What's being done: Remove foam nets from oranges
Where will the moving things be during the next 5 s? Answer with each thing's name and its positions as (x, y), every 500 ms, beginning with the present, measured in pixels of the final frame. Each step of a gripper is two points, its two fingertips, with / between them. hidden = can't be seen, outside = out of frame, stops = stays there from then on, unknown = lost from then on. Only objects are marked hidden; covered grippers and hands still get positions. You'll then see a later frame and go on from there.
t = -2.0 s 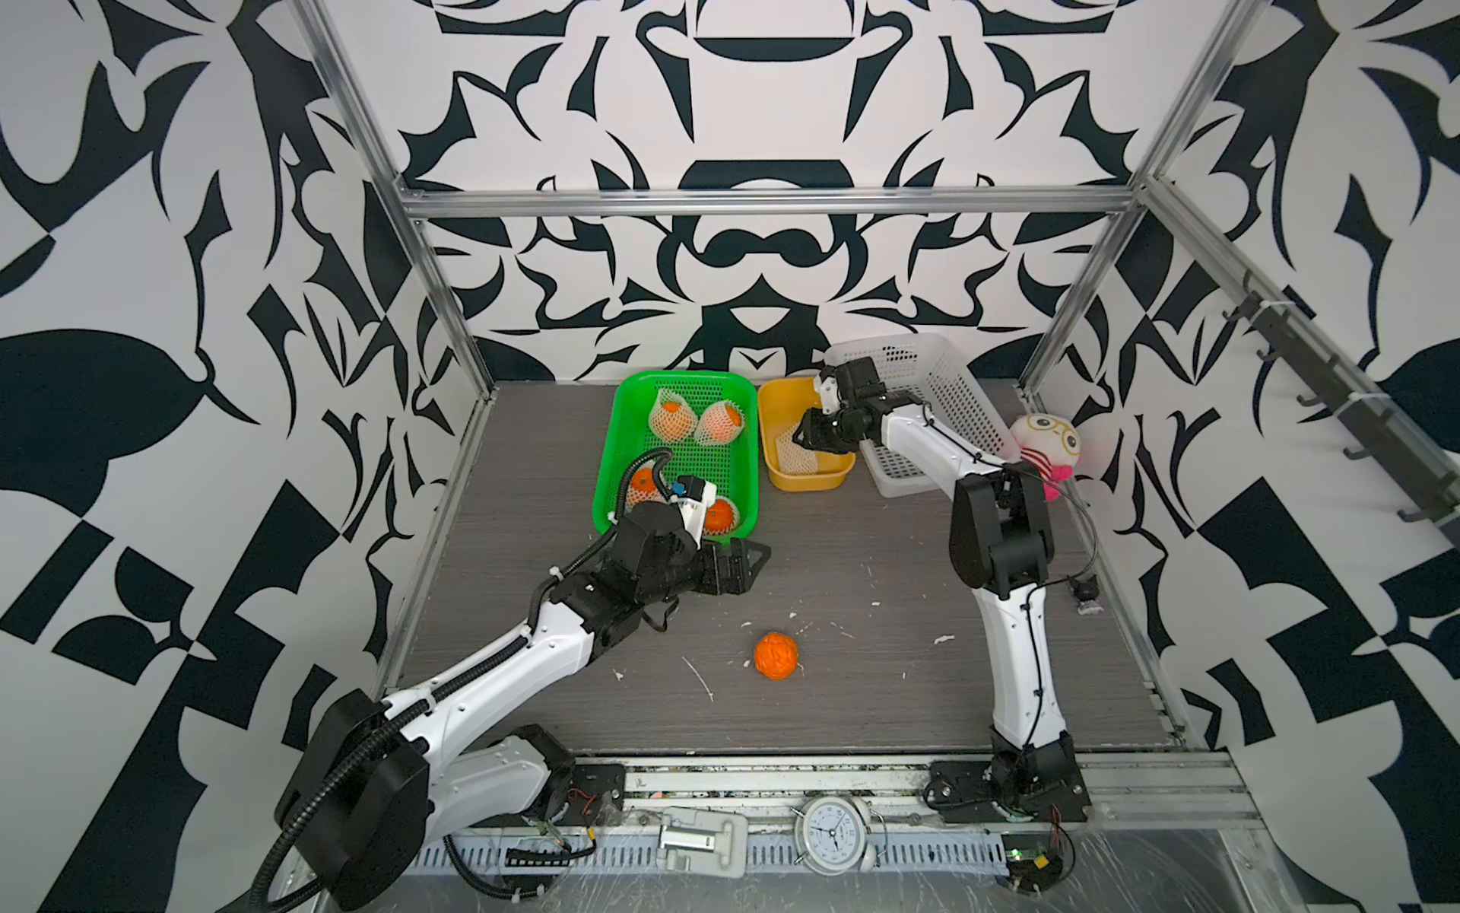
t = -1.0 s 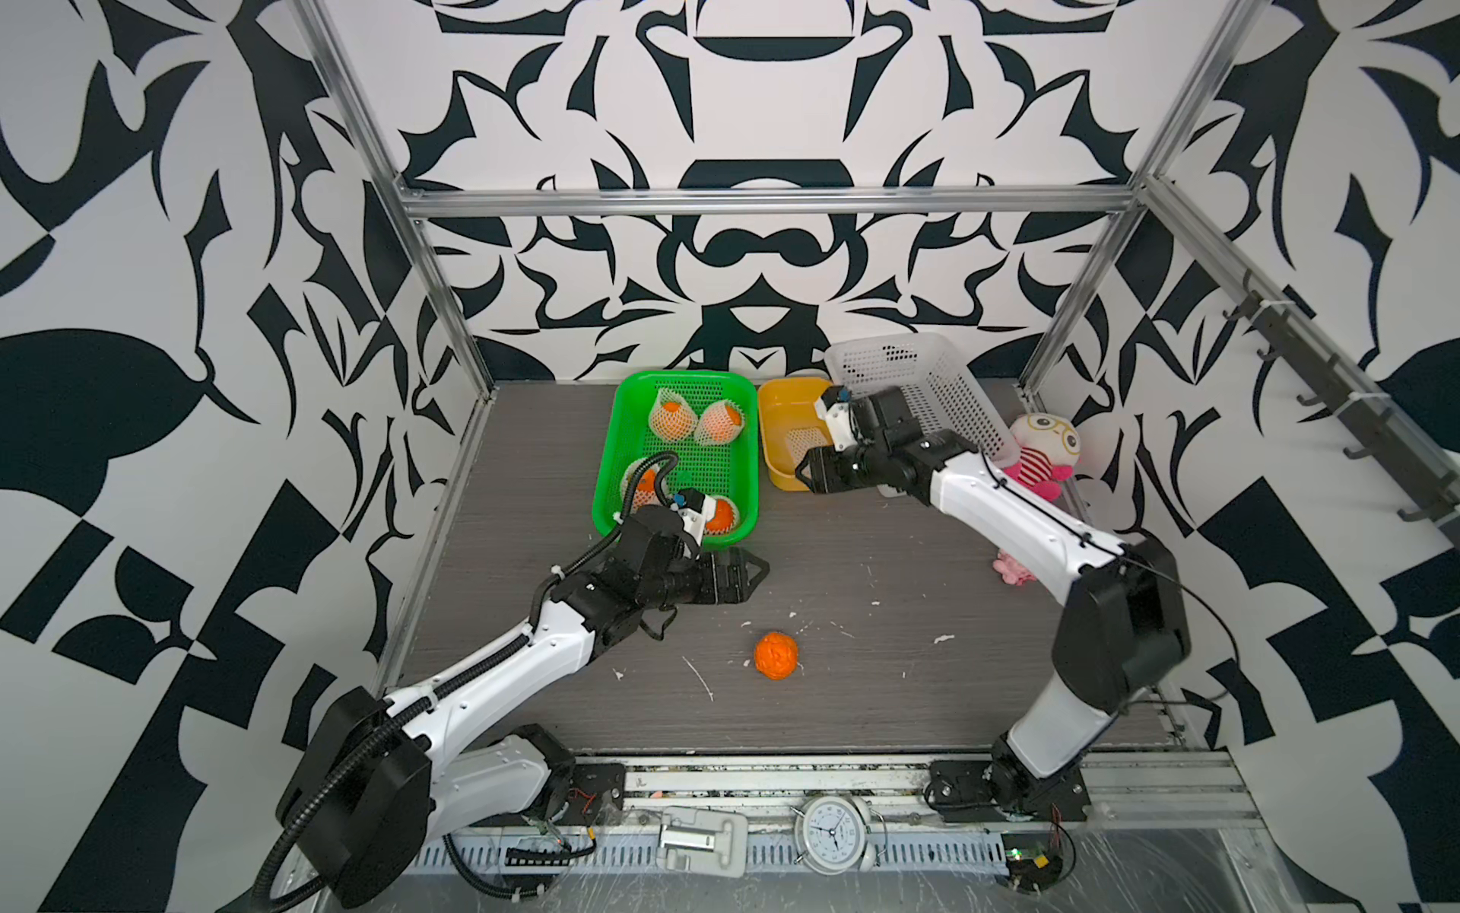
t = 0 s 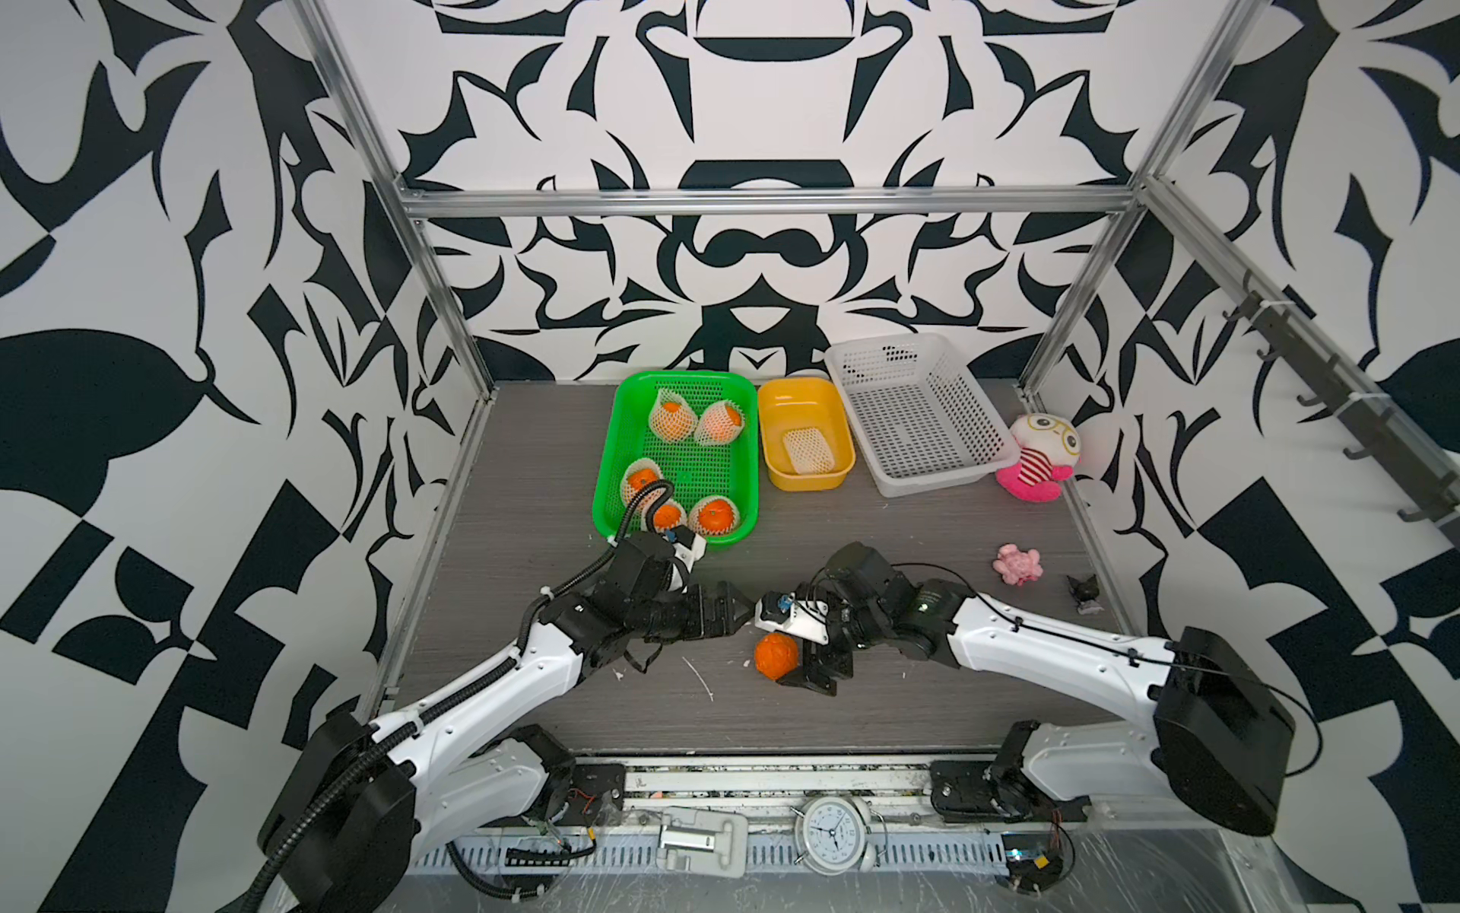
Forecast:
bare orange: (776, 655) (776, 657) (774, 661) (772, 662) (771, 662) (795, 612) (836, 527) (876, 457) (899, 435) (896, 450) (893, 458)
robot's left gripper: (710, 615)/(755, 608) (709, 615)/(754, 607) (709, 615)/(754, 608) (709, 616)/(754, 608) (709, 615)/(753, 607) (707, 609)/(752, 601) (706, 603)/(751, 596) (725, 579)/(770, 574) stops
robot's right gripper: (779, 677)/(782, 619) (782, 695)/(774, 632) (781, 694)/(772, 640) (773, 683)/(768, 639) (772, 680)/(769, 643) (771, 673)/(768, 637) (796, 592)/(805, 560) (875, 442)/(901, 426) (884, 455)/(908, 442) (886, 463)/(910, 450) (880, 468)/(904, 454)

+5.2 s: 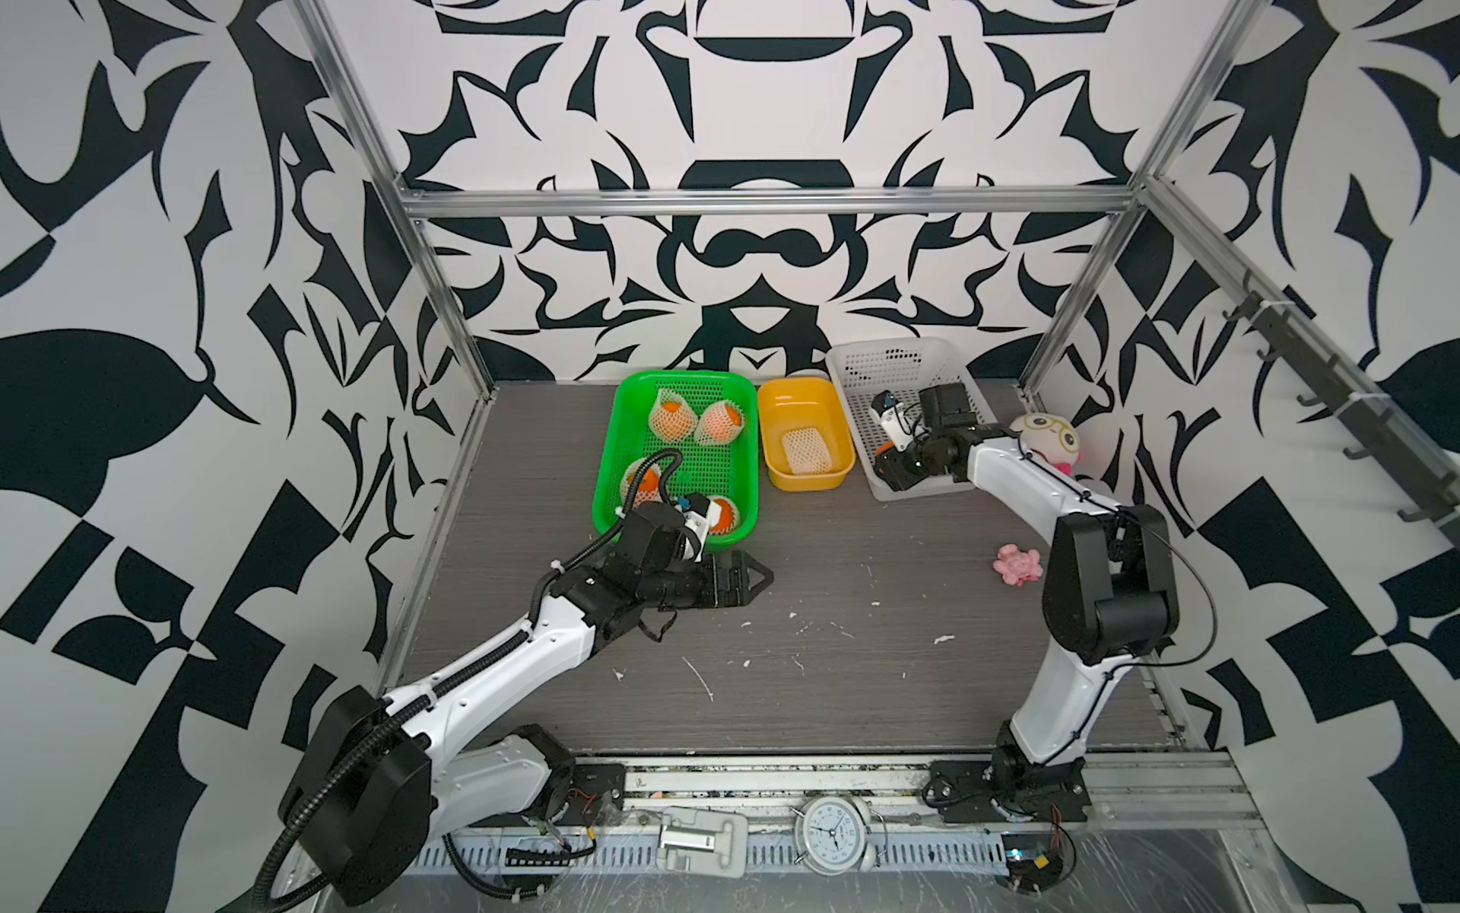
bare orange: (892, 461) (891, 471) (883, 486) (884, 466) (878, 437) (873, 425) stops
robot's left gripper: (727, 581)/(771, 576) (726, 579)/(770, 575) (724, 582)/(767, 579) (725, 580)/(769, 577) (732, 556)/(776, 552) stops
robot's right gripper: (876, 470)/(900, 456) (878, 482)/(902, 467) (869, 499)/(893, 483) (872, 470)/(897, 458) (862, 439)/(887, 433) (856, 423)/(879, 421) stops

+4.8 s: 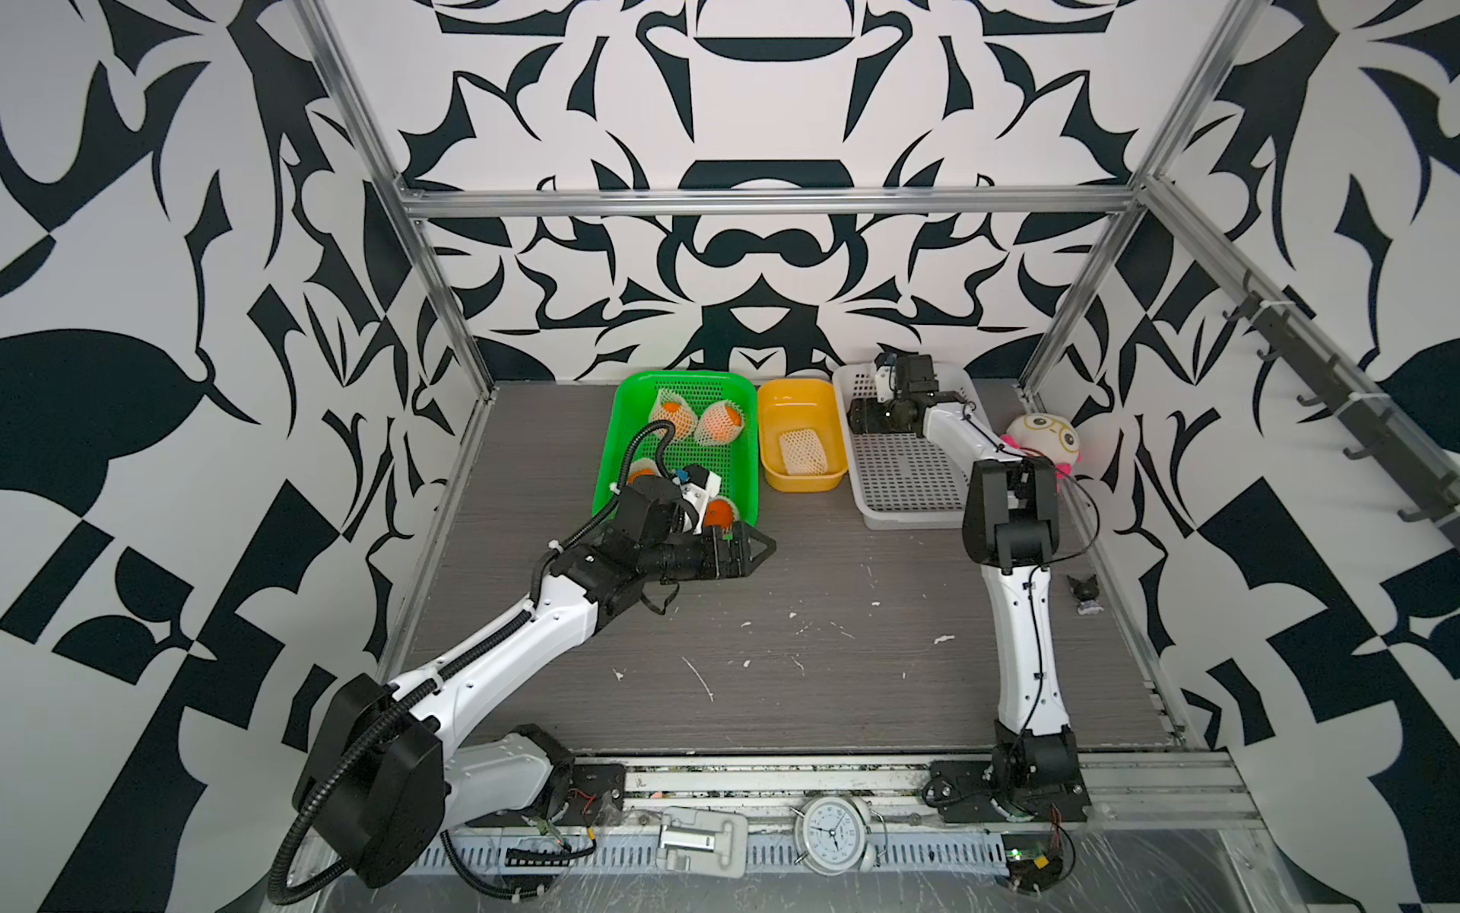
robot's left gripper: (730, 550)/(773, 545) (726, 554)/(769, 549) (723, 556)/(766, 550) (692, 548)/(744, 537) (687, 509)/(740, 496) (699, 494)/(749, 484) (699, 499)/(750, 489) (696, 502)/(748, 492) (694, 503)/(747, 494) (693, 491)/(744, 481) (690, 504)/(739, 493)
robot's right gripper: (847, 418)/(881, 417) (849, 407)/(885, 406) (856, 395)/(894, 394) (852, 447)/(895, 444) (813, 523)/(864, 512) (815, 533)/(866, 521) (849, 532)/(905, 520) (860, 571)/(914, 560) (860, 548)/(912, 539) (855, 535)/(906, 526) (847, 538)/(896, 528)

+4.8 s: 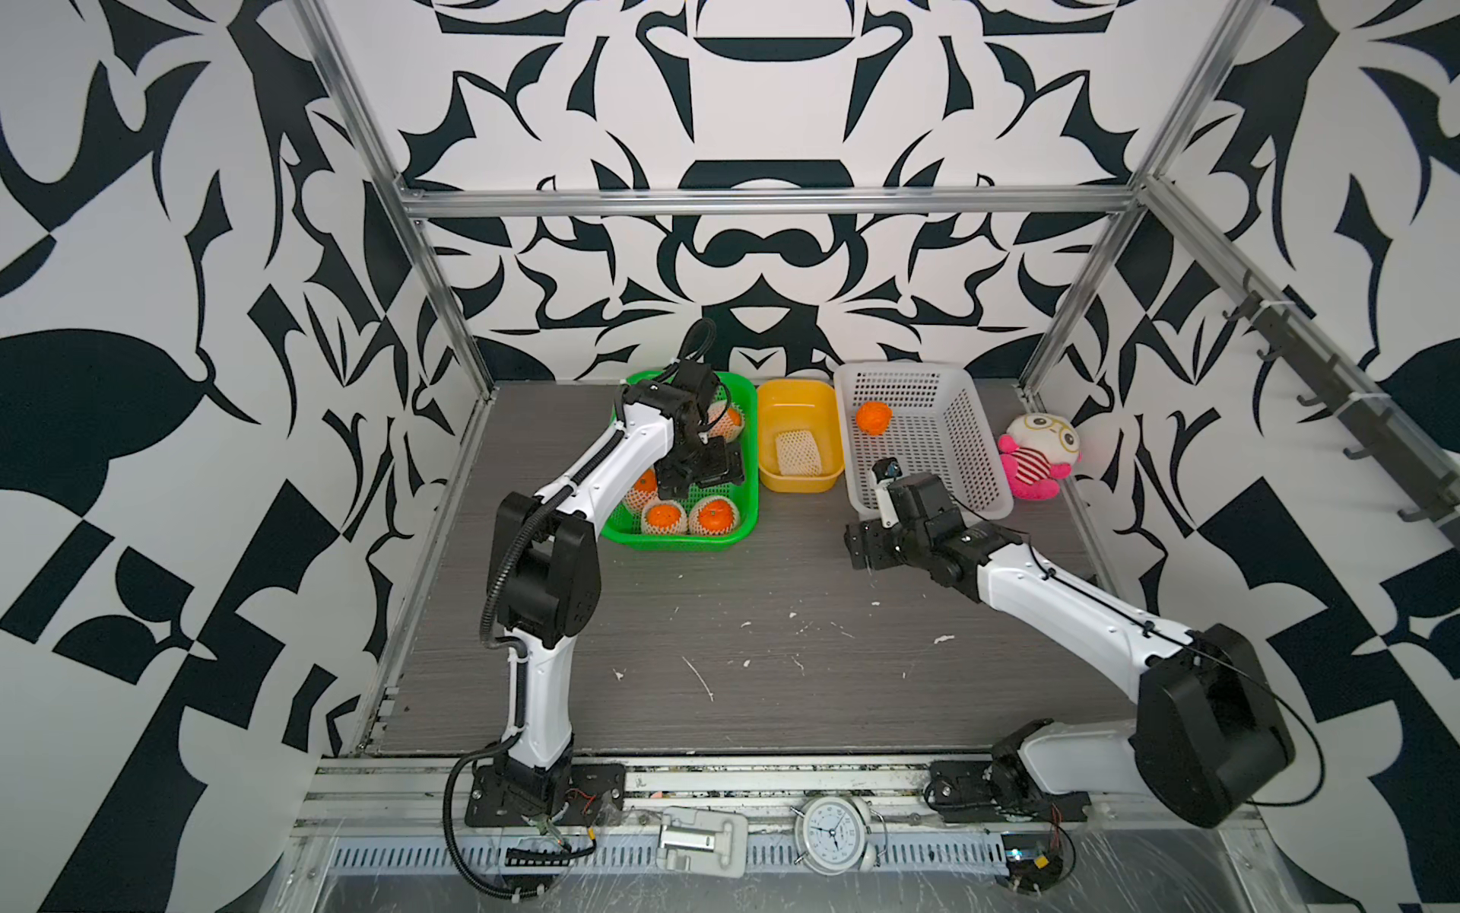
robot's left gripper: (688, 495)/(738, 484) (691, 508)/(739, 498) (690, 519)/(738, 509) (693, 518)/(732, 511) (694, 518)/(729, 512) (691, 519)/(725, 514) (687, 506)/(719, 501) (682, 495)/(712, 490) (685, 511)/(718, 506) (683, 520)/(735, 519) (685, 523)/(730, 528)
robot's right gripper: (848, 537)/(897, 528) (846, 539)/(895, 530) (846, 539)/(894, 530) (846, 540)/(894, 530) (846, 540)/(894, 530) (834, 526)/(880, 509) (827, 523)/(870, 502) (813, 536)/(850, 507) stops

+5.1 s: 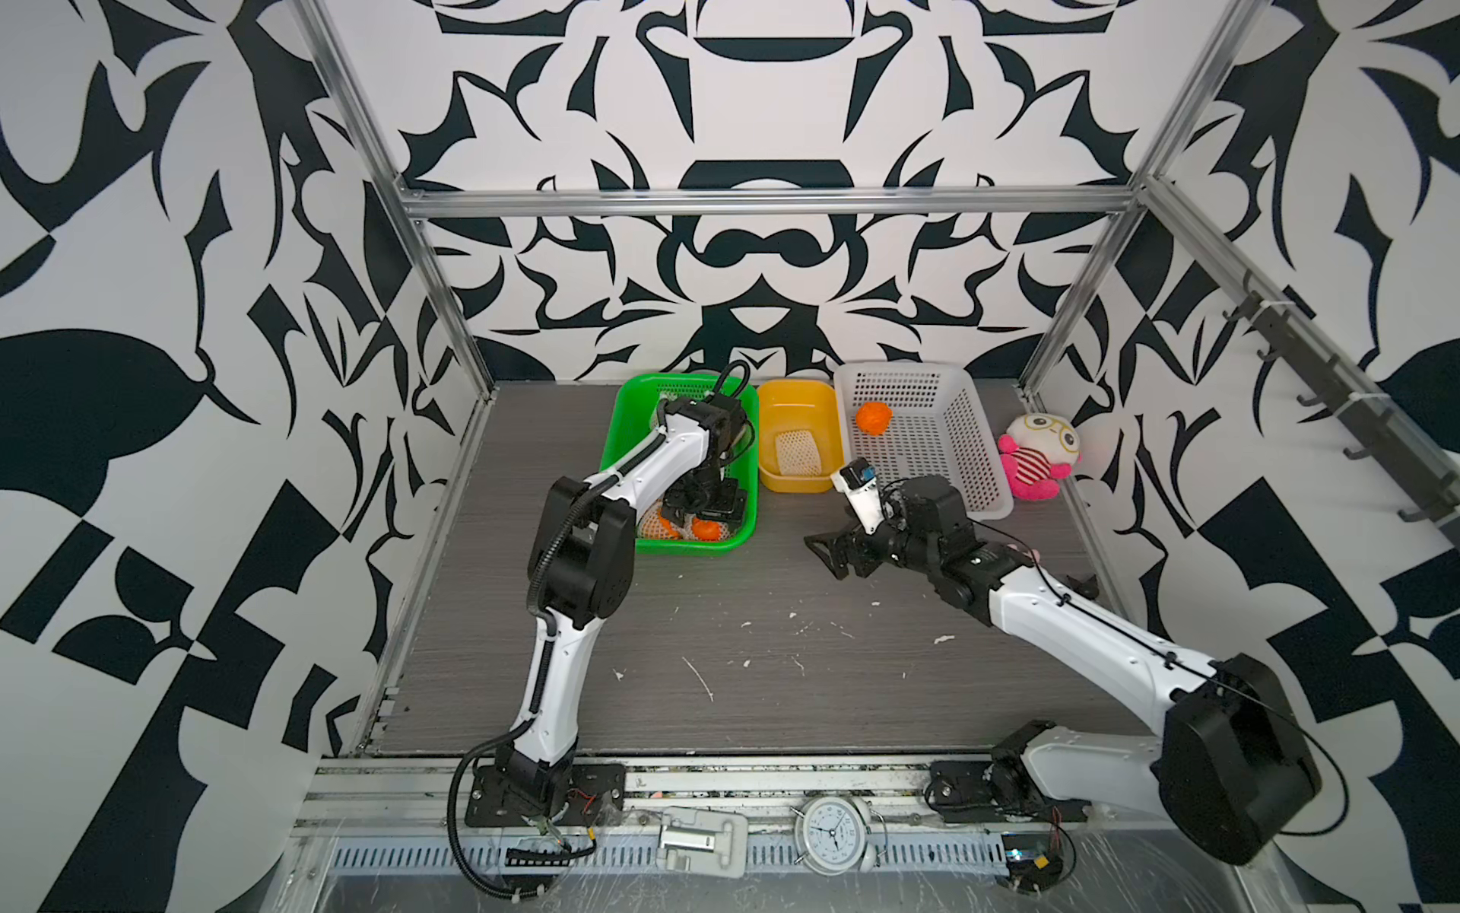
orange in white foam net: (709, 525) (708, 525) (708, 532) (714, 567) (720, 602) (725, 651) (731, 666) stops
robot's left gripper: (683, 524)/(730, 530) (687, 530)/(728, 538) (681, 525)/(720, 532) (680, 494)/(720, 498) (693, 573)/(738, 579) (696, 657)/(741, 666) (709, 660)/(751, 669) (708, 661)/(755, 671) (700, 658)/(758, 672) (702, 646)/(762, 661) (709, 647)/(767, 661)
robot's right gripper: (807, 540)/(843, 511) (809, 541)/(846, 512) (810, 537)/(847, 505) (795, 559)/(823, 506) (800, 627)/(823, 566) (794, 659)/(821, 602) (786, 667)/(812, 610) (784, 668)/(809, 612) stops

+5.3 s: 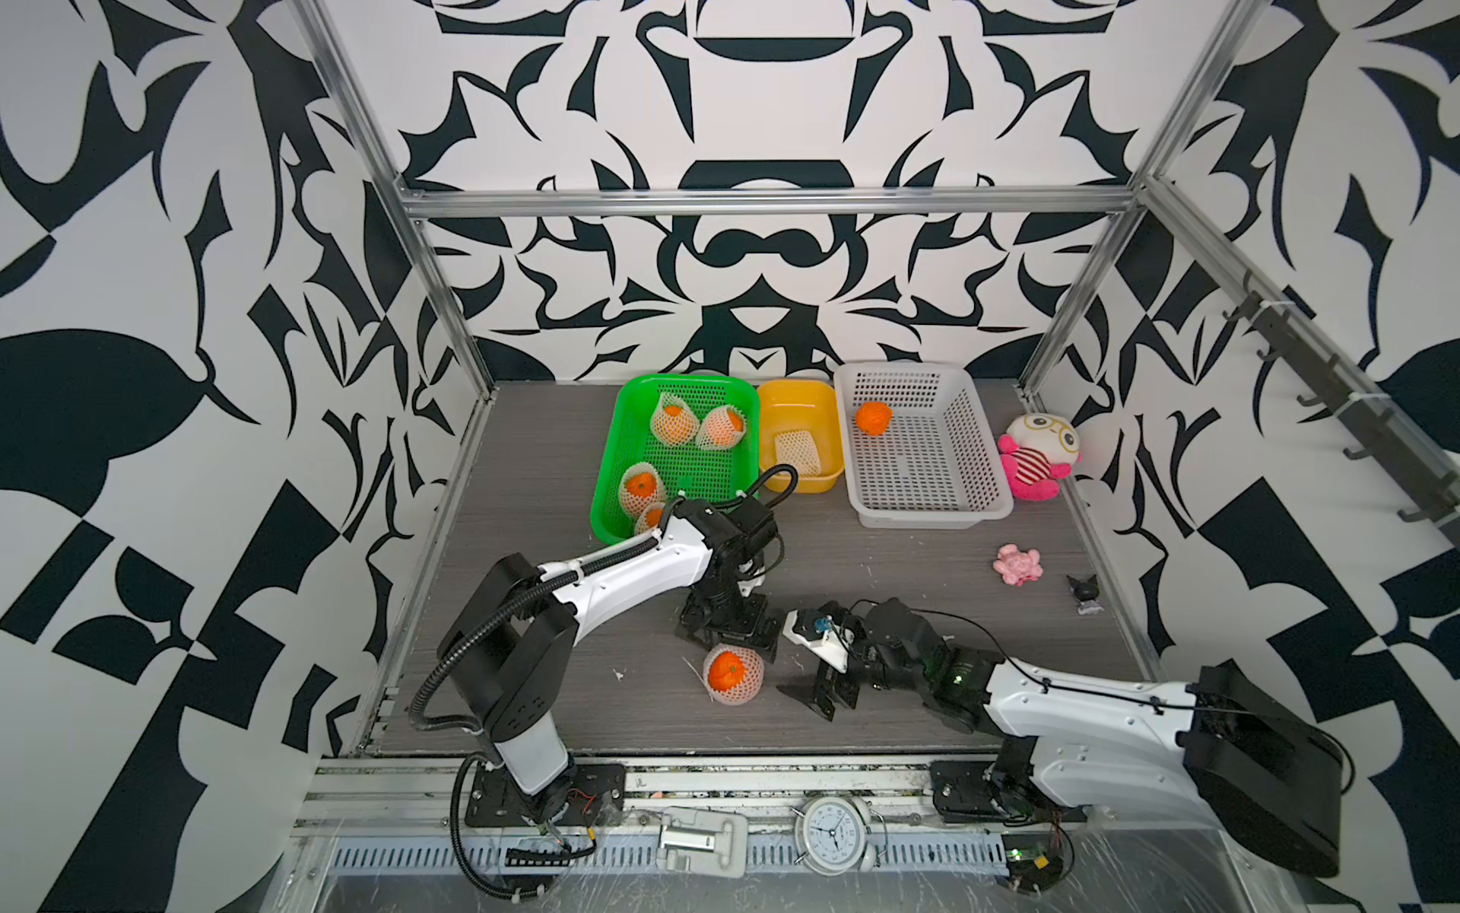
robot's left gripper: (713, 646)/(771, 659) (715, 646)/(771, 656) (715, 630)/(771, 633) (700, 616)/(754, 614) (679, 614)/(729, 610) stops
robot's right gripper: (780, 687)/(798, 626) (769, 695)/(782, 633) (758, 700)/(764, 633) (752, 701)/(754, 633) (732, 700)/(732, 631) (729, 692)/(729, 636) (730, 687)/(730, 645) (730, 681)/(730, 648) (730, 673)/(730, 651) stops

